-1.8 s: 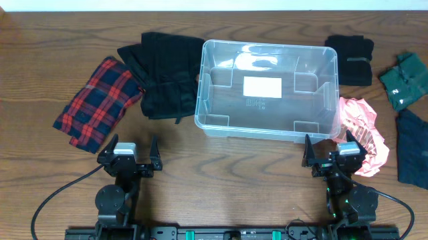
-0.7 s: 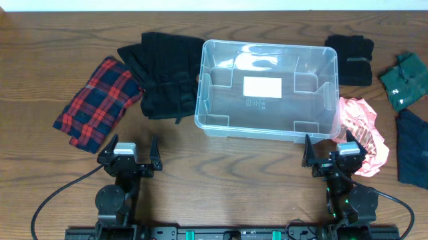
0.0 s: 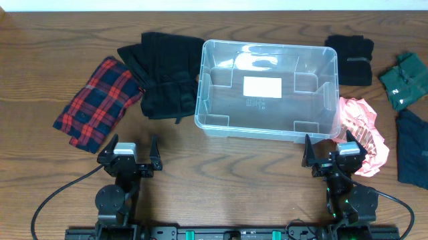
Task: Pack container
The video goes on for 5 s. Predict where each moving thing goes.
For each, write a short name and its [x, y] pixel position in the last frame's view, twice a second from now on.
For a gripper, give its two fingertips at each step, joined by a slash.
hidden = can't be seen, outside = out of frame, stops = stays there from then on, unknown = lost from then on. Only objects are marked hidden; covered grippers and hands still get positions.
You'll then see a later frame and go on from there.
robot's right gripper: [307, 136]/[345, 132] [307, 136]/[345, 132] [307, 136]/[345, 132] [307, 136]/[345, 132] [307, 136]/[345, 132] [307, 136]/[345, 132] [307, 135]/[346, 132] [312, 132]/[352, 129] [328, 120]/[370, 123] [330, 110]/[373, 114] [345, 148]/[345, 148]

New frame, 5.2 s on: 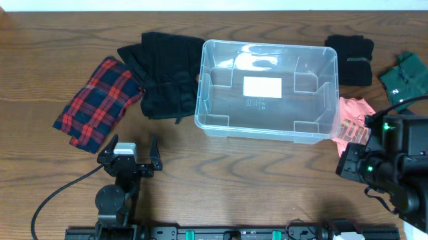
robot's right gripper: [343, 157]/[343, 157] [343, 167]/[343, 167] [342, 155]/[342, 155] [336, 148]/[336, 148] [334, 140]/[334, 140] [334, 136]/[334, 136] [328, 135]/[343, 141] [348, 94]/[388, 109] [376, 62]/[414, 77] [379, 54]/[411, 68] [395, 46]/[417, 55]

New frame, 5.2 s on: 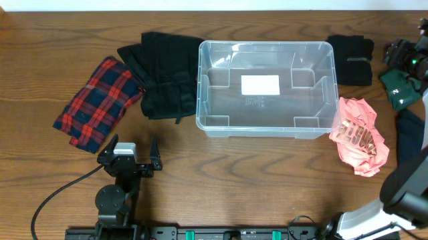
small black folded garment: [350, 60] [350, 60] [350, 60] [350, 60] [351, 61] [351, 62] [352, 63] [364, 49] [377, 35] [291, 38] [235, 68]
robot's right gripper: [388, 46]/[408, 53] [374, 57]/[394, 62] [357, 61]/[378, 65] [353, 61]/[373, 67] [351, 64]/[370, 72] [351, 66]/[368, 76] [351, 70]/[362, 77] [364, 75]/[364, 75] [393, 40]/[394, 41] [300, 42]/[300, 42] [241, 74]/[242, 74]

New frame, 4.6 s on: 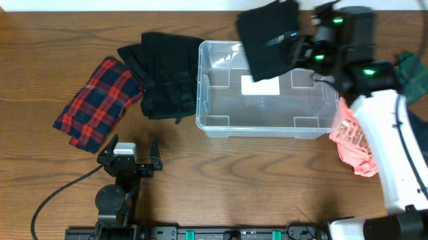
small black folded garment: [270, 40] [226, 75] [231, 85] [233, 89] [234, 93] [233, 96] [232, 99] stops
robot's right gripper: [282, 47]/[283, 47] [236, 78]/[237, 79] [239, 86]/[240, 87] [240, 91]/[241, 91] [238, 95]/[239, 95] [235, 97]/[239, 98] [223, 95]/[247, 100] [221, 98]/[249, 95] [261, 91]/[261, 91] [263, 97]/[263, 97] [256, 97]/[256, 97]

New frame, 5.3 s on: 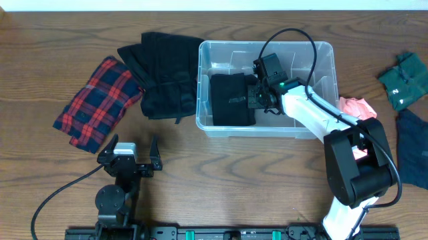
navy folded garment: [415, 149] [415, 149] [415, 149] [415, 149] [415, 149] [415, 149] [415, 149] [415, 149] [404, 136] [392, 125] [387, 121]
pink printed garment: [359, 136] [359, 136] [359, 136] [359, 136] [359, 136] [359, 136] [359, 136] [359, 136] [357, 135] [348, 129] [344, 125]
green folded garment: [405, 81] [405, 81] [405, 81] [405, 81] [405, 81] [405, 81] [405, 81] [405, 81] [405, 79] [403, 74] [403, 72]
robot's right gripper: [252, 98]/[252, 98] [248, 96]/[252, 96] [281, 66]/[295, 67] [372, 92]/[402, 107] [399, 102]/outside [411, 107]/outside outside outside [413, 159]/[413, 159] [386, 137]/[386, 137] [422, 112]/outside

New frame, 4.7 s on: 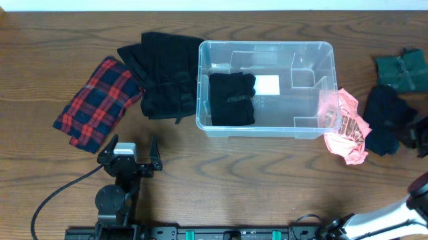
navy folded garment: [387, 121] [387, 121] [387, 121] [387, 121] [387, 121] [400, 112] [390, 99] [342, 84] [293, 69] [277, 75] [275, 77]
robot's right gripper: [396, 127]/[397, 130] [420, 116]/outside [396, 122]/[410, 142] [392, 119]/[400, 131] [393, 125]/[394, 127] [399, 126]/[400, 127] [410, 88]/[411, 89] [338, 67]/[340, 68] [297, 63]/[297, 64] [289, 72]/[290, 73] [294, 68]/[294, 69]

